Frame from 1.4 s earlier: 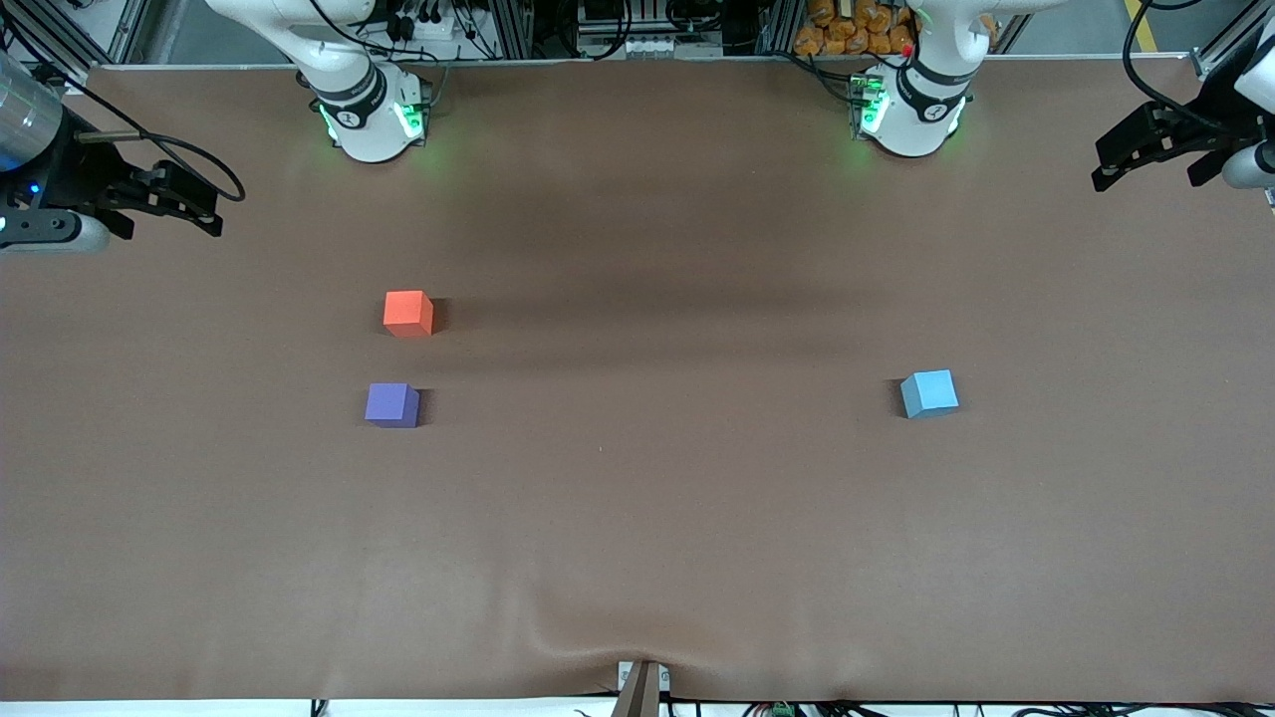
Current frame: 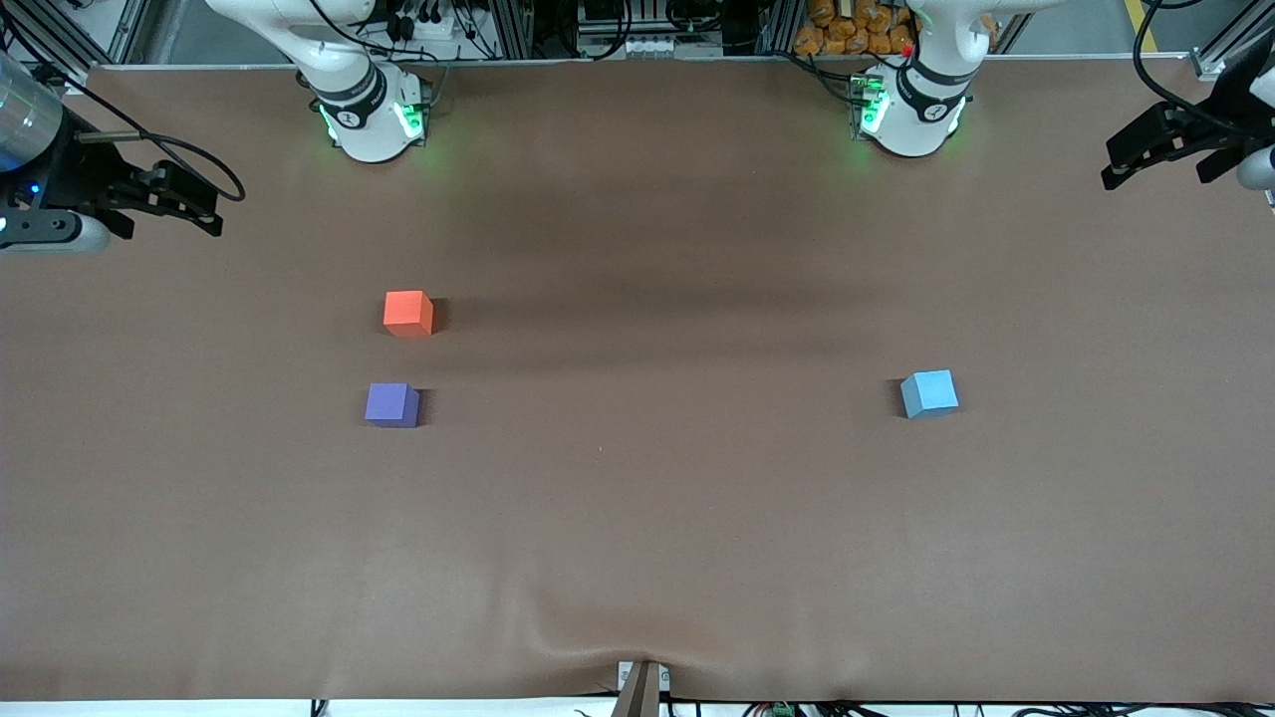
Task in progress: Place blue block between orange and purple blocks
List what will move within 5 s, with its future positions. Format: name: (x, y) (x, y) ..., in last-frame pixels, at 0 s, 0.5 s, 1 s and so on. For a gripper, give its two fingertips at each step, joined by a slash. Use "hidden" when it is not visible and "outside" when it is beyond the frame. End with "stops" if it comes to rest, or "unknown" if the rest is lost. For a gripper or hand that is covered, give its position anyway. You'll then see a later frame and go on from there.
light blue block: (928, 394) (928, 394) (928, 394) (928, 394) (928, 394) (928, 394) (902, 401) (872, 407) (719, 406) (598, 371) (573, 354)
robot's left gripper: (1108, 184)/(1196, 176) (1082, 215)/(1164, 209) (1005, 307)/(1077, 306) (942, 338)/(1004, 338) (924, 361)/(978, 359) (911, 381)/(962, 379) (910, 384)/(951, 382) (872, 395)/(905, 398) (696, 383)/(726, 395) (581, 347)/(606, 363) (553, 319)/(576, 336)

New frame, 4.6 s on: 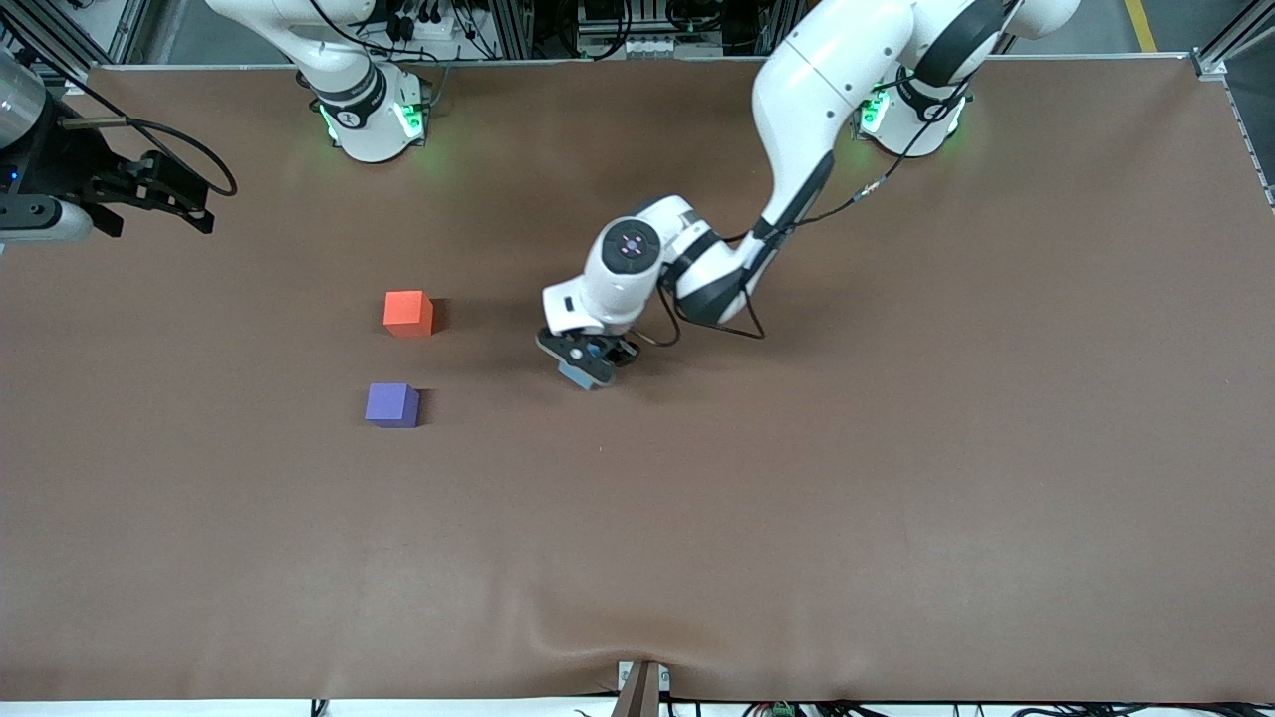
light blue block: (584, 366) (572, 353) (560, 339) (560, 339) (560, 339) (560, 339) (560, 339) (560, 339) (537, 344) (414, 332) (395, 338)
robot's left gripper: (574, 342)/(599, 358) (553, 320)/(576, 337) (544, 316)/(578, 337) (542, 320)/(597, 346) (737, 386)/(807, 392) (874, 398)/(948, 395) (950, 374)/(1027, 366) (990, 347)/(1069, 339) (1022, 323)/(1103, 313) (1026, 322)/(1106, 311) (1099, 304)/(1182, 292)
robot's right gripper: (124, 228)/(208, 225) (129, 230)/(212, 227) (138, 234)/(220, 229) (190, 277)/(264, 272) (292, 278)/(362, 285) (454, 293)/(508, 317) (519, 300)/(566, 327) (533, 325)/(577, 351) (534, 333)/(561, 347) (390, 323)/(426, 323) (375, 339)/(409, 336)

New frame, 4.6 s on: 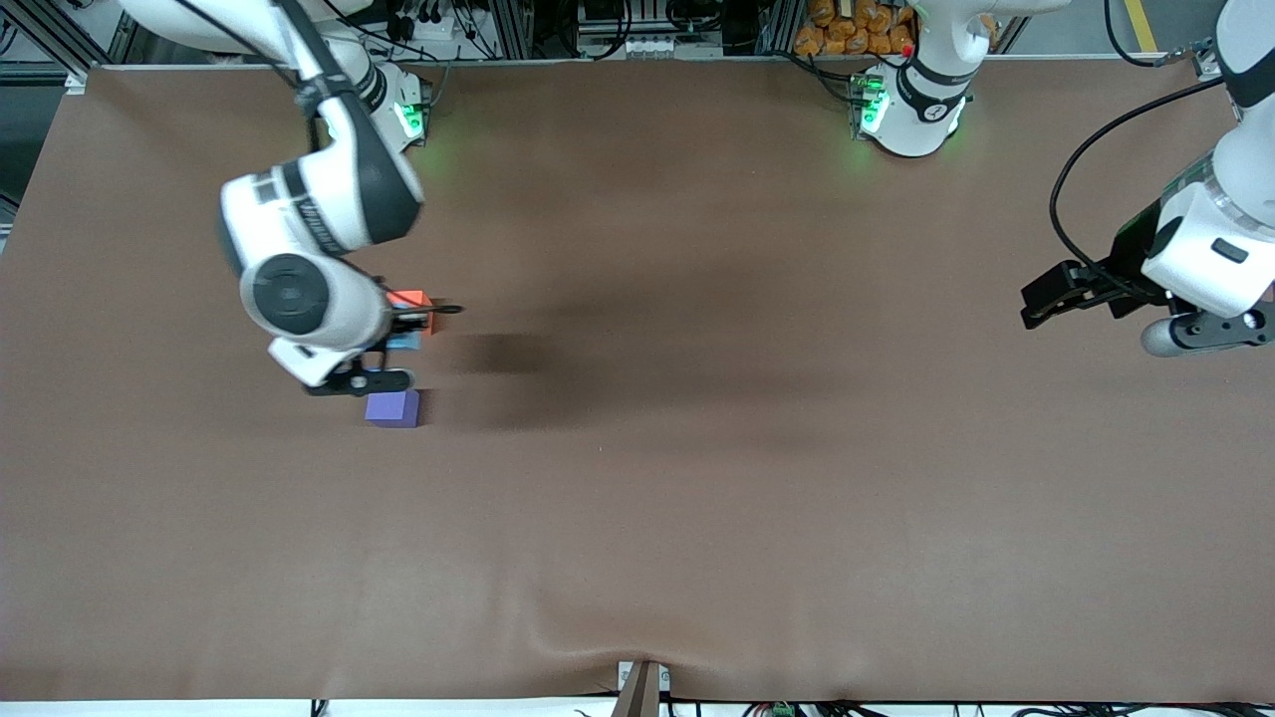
light blue block: (396, 331) (394, 339) (392, 348) (391, 355) stops
robot's left gripper: (1029, 321)/(1109, 311) (1104, 300)/(1187, 289) (1126, 290)/(1211, 279) (1131, 283)/(1216, 272) (1124, 281)/(1209, 271) (1125, 275)/(1211, 264) (1128, 271)/(1215, 263) (1129, 270)/(1217, 263) (1134, 265)/(1221, 253) (1102, 253)/(1189, 245) (1086, 220)/(1173, 211)
robot's right gripper: (375, 325)/(411, 324) (376, 340)/(409, 337) (366, 347)/(398, 346) (370, 349)/(401, 348) (379, 350)/(409, 349) (385, 356)/(414, 354) (380, 358)/(409, 357) (374, 357)/(416, 356) (323, 347)/(383, 348) (218, 327)/(293, 331) (130, 261)/(214, 267)

